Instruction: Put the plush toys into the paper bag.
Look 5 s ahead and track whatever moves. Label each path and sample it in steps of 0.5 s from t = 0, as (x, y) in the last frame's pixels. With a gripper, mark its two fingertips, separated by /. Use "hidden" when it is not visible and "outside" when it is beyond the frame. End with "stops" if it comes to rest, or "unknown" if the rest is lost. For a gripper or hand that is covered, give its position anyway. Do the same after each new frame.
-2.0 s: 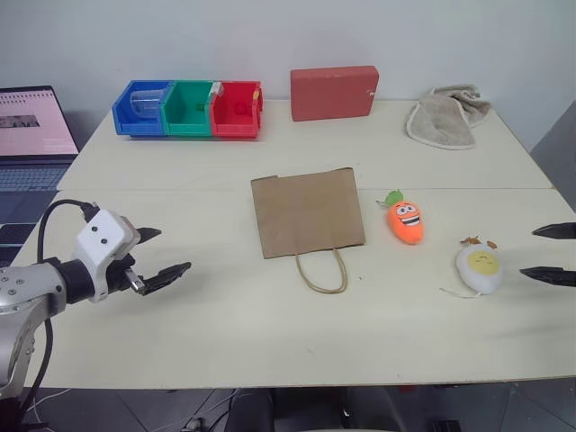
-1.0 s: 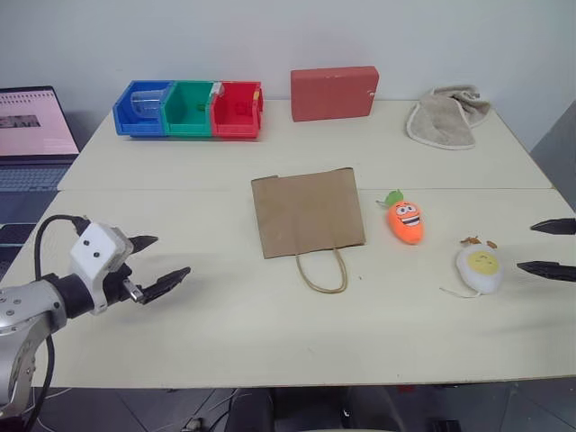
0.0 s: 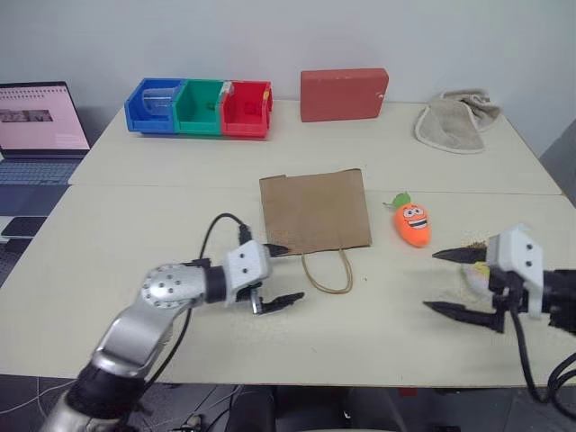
brown paper bag: (316, 213) (316, 213) (316, 213) (318, 213) (319, 210) (319, 210) (320, 205) (313, 198) (312, 197) (319, 200) (318, 204)
left gripper: (291, 249)/(304, 294) (328, 252)/(337, 294) (335, 266)/(337, 283) (346, 263)/(349, 266) (356, 238)/(357, 241) (356, 226)/(357, 228) (338, 171)/(339, 175) (319, 108)/(320, 112) (320, 94)/(321, 97) (345, 158)/(346, 161) (350, 180)/(351, 183)
right gripper: (432, 256)/(423, 302) (401, 280)/(392, 330) (401, 293)/(393, 344) (391, 278)/(376, 325) (356, 263)/(349, 274) (332, 244)/(327, 250) (325, 242)/(321, 246) (324, 243)/(320, 246) (324, 243)/(320, 246) (331, 234)/(326, 237) (413, 209)/(381, 234)

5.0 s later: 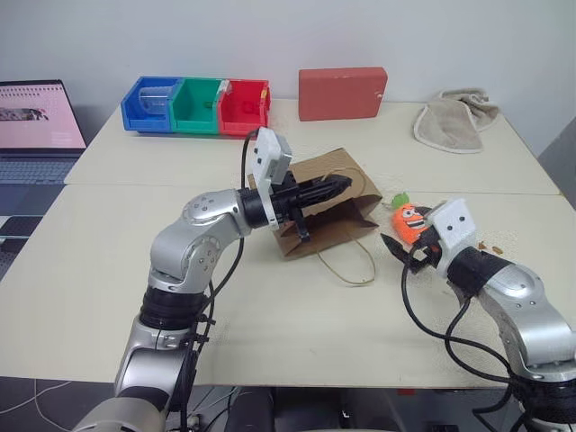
orange carrot plush toy: (411, 221) (412, 222) (412, 223) (366, 250) (346, 226) (333, 221) stops
fried egg plush toy: (486, 272) (486, 272) (486, 272) (486, 272) (486, 272) (486, 272) (486, 272) (486, 272) (487, 271) (469, 266) (408, 251)
left gripper: (350, 180)/(351, 183) (354, 186)/(355, 188) (354, 187)/(355, 190) (356, 189)/(357, 192) (357, 195)/(358, 198) (361, 194)/(362, 197) (363, 191)/(364, 193) stops
right gripper: (413, 209)/(381, 234) (425, 226)/(402, 239) (426, 230)/(419, 237) (384, 252)/(379, 261) (356, 225)/(351, 231) (355, 213)/(343, 222) (394, 220)/(371, 238) (476, 249)/(444, 272) (514, 273)/(481, 284) (478, 273)/(467, 278) (417, 254)/(405, 261)

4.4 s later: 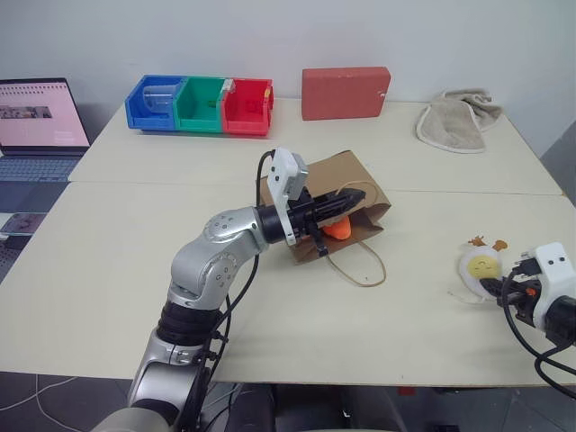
brown paper bag: (324, 206) (324, 207) (325, 208) (321, 205) (317, 204) (316, 203) (316, 203) (323, 202) (330, 200) (334, 201) (335, 201)
orange carrot plush toy: (332, 222) (332, 221) (333, 220) (329, 216) (325, 215) (323, 216) (321, 217) (327, 214) (334, 210) stops
fried egg plush toy: (481, 269) (420, 254) (359, 239) (328, 228) hidden hidden hidden hidden hidden (311, 213) (311, 215)
left gripper: (364, 193)/(365, 195) (366, 191)/(367, 194) (368, 189)/(368, 192) (366, 185)/(367, 188) (360, 175)/(360, 178) (357, 170)/(358, 173) (356, 167)/(356, 170) (345, 144)/(346, 147) (334, 121)/(335, 124) (327, 112)/(328, 114) (283, 130)/(296, 145)
right gripper: (491, 276)/(480, 282) (429, 258)/(417, 265) (368, 240)/(355, 248) (334, 223)/(320, 234) (328, 213)/(307, 231) (356, 223)/(333, 246) (392, 235)/(366, 259) (397, 216)/(380, 233) (402, 198)/(394, 207) (404, 181)/(402, 185) (439, 169)/(423, 189)

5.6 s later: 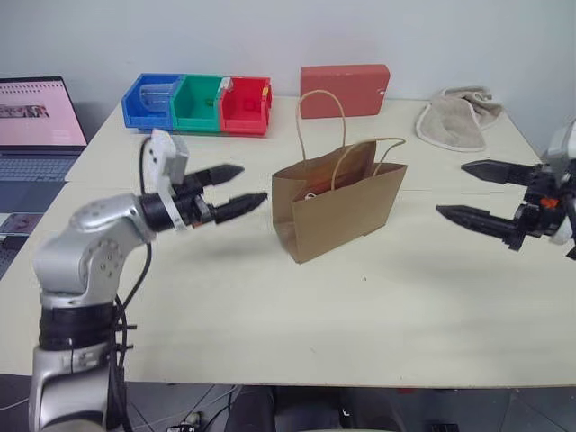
brown paper bag: (336, 201) (339, 201) (341, 201) (341, 202) (340, 203) (340, 204) (342, 206) (350, 215) (366, 228) (367, 230) (373, 232)
left gripper: (244, 168)/(268, 195) (266, 179)/(288, 205) (282, 187)/(303, 214) (287, 190)/(310, 217) (292, 193)/(317, 220) (299, 195)/(317, 213) (306, 201)/(313, 208) (313, 206)/(316, 209) (307, 209)/(311, 218) (264, 211)/(273, 232) (212, 206)/(229, 239)
right gripper: (461, 167)/(436, 208) (430, 193)/(413, 238) (414, 207)/(399, 255) (413, 209)/(399, 256) (412, 211)/(399, 257) (409, 208)/(394, 256) (408, 204)/(392, 254) (428, 208)/(408, 259) (461, 213)/(438, 266) (475, 199)/(452, 251) (497, 192)/(475, 242)

